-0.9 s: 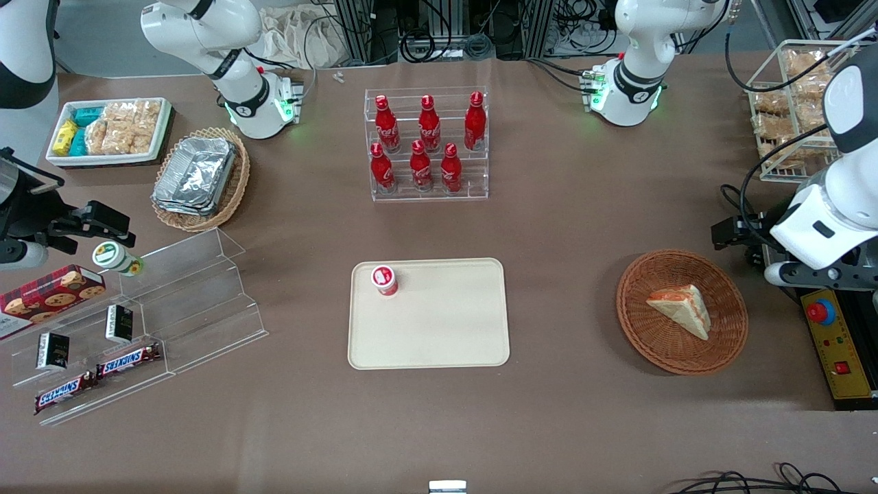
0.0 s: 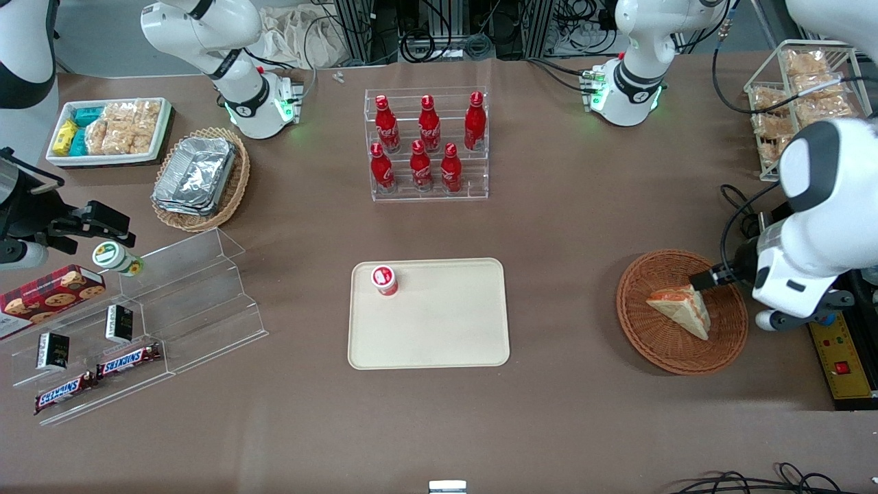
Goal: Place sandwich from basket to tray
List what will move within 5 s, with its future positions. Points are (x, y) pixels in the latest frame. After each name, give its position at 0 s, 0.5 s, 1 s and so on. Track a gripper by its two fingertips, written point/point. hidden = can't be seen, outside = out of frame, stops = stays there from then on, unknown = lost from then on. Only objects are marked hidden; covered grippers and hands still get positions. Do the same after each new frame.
triangular sandwich: (683, 309) (683, 309) (683, 309) (683, 309) (688, 312) (692, 314) (680, 293) (586, 285) hidden hidden hidden
gripper: (697, 286)/(741, 271) (693, 301)/(724, 277) (686, 306)/(712, 280) (677, 307)/(700, 281) (678, 311)/(687, 295) (692, 314)/(697, 304) (702, 286)/(709, 279) (575, 271)/(585, 268) (498, 293)/(506, 293) (487, 297)/(494, 296) (479, 300)/(502, 297)

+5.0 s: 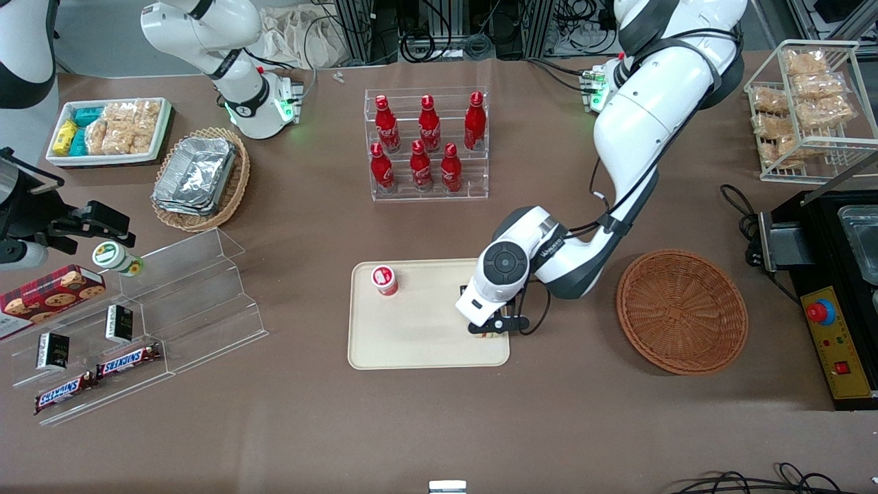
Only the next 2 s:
gripper: (479, 300)/(501, 297) (474, 311)/(513, 305) (539, 315)/(582, 301) (630, 276)/(679, 270) (676, 242)/(725, 241)

